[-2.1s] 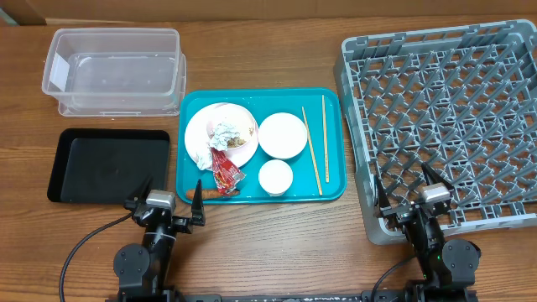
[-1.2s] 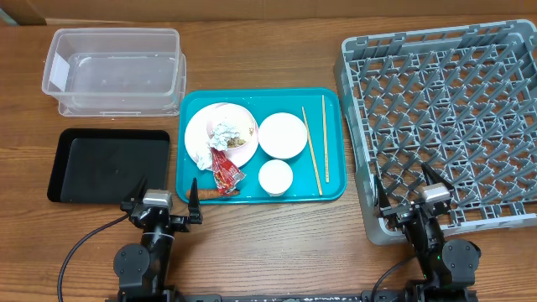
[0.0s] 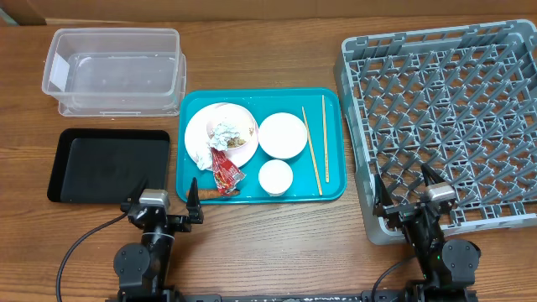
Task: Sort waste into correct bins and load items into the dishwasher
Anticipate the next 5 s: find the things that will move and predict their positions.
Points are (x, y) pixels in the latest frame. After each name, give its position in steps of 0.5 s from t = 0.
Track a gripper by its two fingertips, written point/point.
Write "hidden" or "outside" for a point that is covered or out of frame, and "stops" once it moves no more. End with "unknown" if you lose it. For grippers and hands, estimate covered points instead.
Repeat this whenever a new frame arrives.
robot's left gripper: (149, 177)/(193, 180) (144, 180)/(190, 180) (151, 174)/(196, 171) (169, 126)/(208, 121) (208, 146)/(235, 139) (213, 148)/(231, 143) (217, 143)/(224, 142) (216, 124)/(216, 124) (161, 54)/(162, 54) (135, 62)/(147, 58) (152, 111)/(186, 101)
robot's right gripper: (377, 176)/(422, 165) (388, 173)/(435, 165) (385, 168)/(430, 167) (386, 164)/(431, 165) stops

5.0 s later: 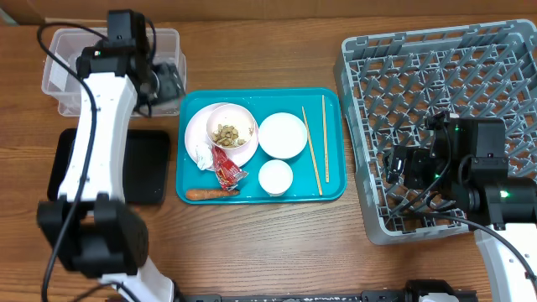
red wrapper: (227, 169) (227, 169) (229, 170) (231, 173) (191, 118) (163, 77) (159, 72) stops
robot's left gripper: (149, 106)/(182, 95) (193, 167)/(229, 157) (212, 190)/(242, 177) (228, 186)/(228, 186) (198, 135)/(198, 135) (142, 71)/(142, 71) (135, 78)/(155, 68) (176, 154)/(200, 146) (193, 164)/(216, 158) (198, 162)/(219, 158) (198, 165)/(219, 161)

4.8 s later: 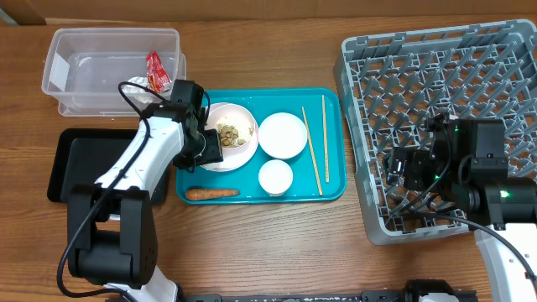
white cup: (275, 178) (275, 178) (275, 178) (275, 178) (275, 178) (275, 178) (275, 178) (275, 178) (275, 178) (269, 176) (273, 121)
robot's left gripper: (198, 162)/(219, 157) (202, 162)/(216, 159) (207, 168)/(210, 167) (187, 125)/(188, 124) (143, 61)/(146, 60) (132, 74)/(154, 66) (151, 130)/(176, 121) (200, 149)/(230, 148) (240, 167)/(270, 171) (256, 180)/(256, 180) (262, 118)/(262, 118)
robot's right gripper: (385, 166)/(429, 167) (385, 166)/(429, 167) (385, 166)/(429, 168) (385, 166)/(429, 168) (385, 166)/(429, 167) (385, 166)/(429, 167) (381, 160)/(425, 161) (379, 162)/(422, 163) (380, 163)/(423, 164) (381, 164)/(424, 164) (401, 127)/(446, 139)

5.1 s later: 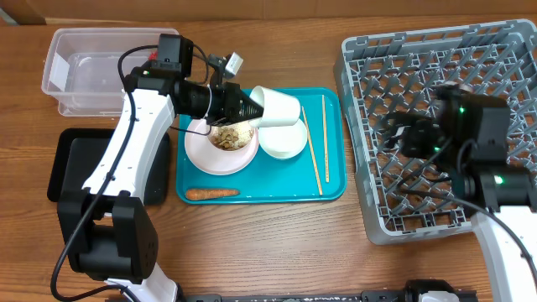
white cup: (274, 107) (305, 119) (323, 124) (328, 124) (328, 124) (333, 119) (386, 115) (486, 147) (517, 166) (508, 169) (512, 171)
robot's left gripper: (266, 111)/(266, 111) (299, 121)/(299, 121) (312, 124)/(312, 124) (320, 126)/(320, 126) (320, 126)/(321, 126) (307, 126)/(313, 124) (218, 134)/(230, 129) (141, 138)/(162, 132) (139, 139)/(159, 132) stops
robot's right gripper: (376, 125)/(417, 127) (334, 150)/(340, 127) (338, 153)/(336, 125) (333, 150)/(332, 126) (332, 146)/(332, 123) (329, 135)/(338, 120) (380, 131)/(403, 133) (510, 142)/(535, 163) (516, 162)/outside (493, 139)/(518, 170) (380, 103)/(413, 107)

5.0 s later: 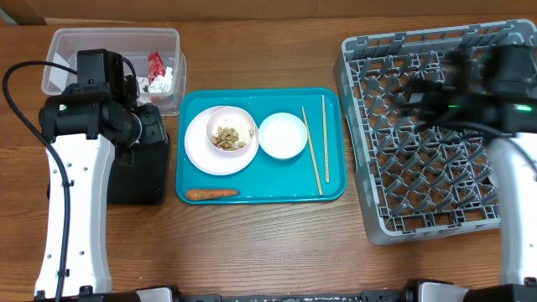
white bowl: (282, 136) (282, 136) (289, 134) (308, 102) hidden hidden hidden hidden hidden hidden hidden
robot's right gripper: (380, 103)/(413, 107) (302, 139)/(323, 134) (314, 146)/(315, 146) (371, 87)/(371, 87) outside outside outside outside (510, 104)/(526, 109) (454, 128)/(456, 129) (423, 170)/(424, 170)

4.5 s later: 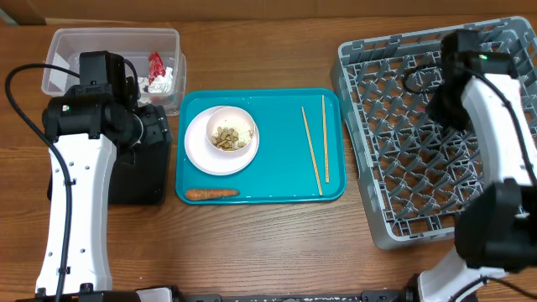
white cup: hidden hidden hidden (516, 169) (510, 174) stops
white bowl: hidden hidden hidden (498, 91) (503, 97) stops
robot's right gripper: (454, 128)/(456, 129) (423, 170)/(424, 170) (407, 200)/(408, 201) (392, 208)/(394, 209) (374, 205)/(378, 206) (382, 211)/(387, 213) (396, 215)/(402, 218) (406, 218)/(411, 221) (405, 203)/(411, 207) (345, 130)/(368, 130) (309, 146)/(328, 142)

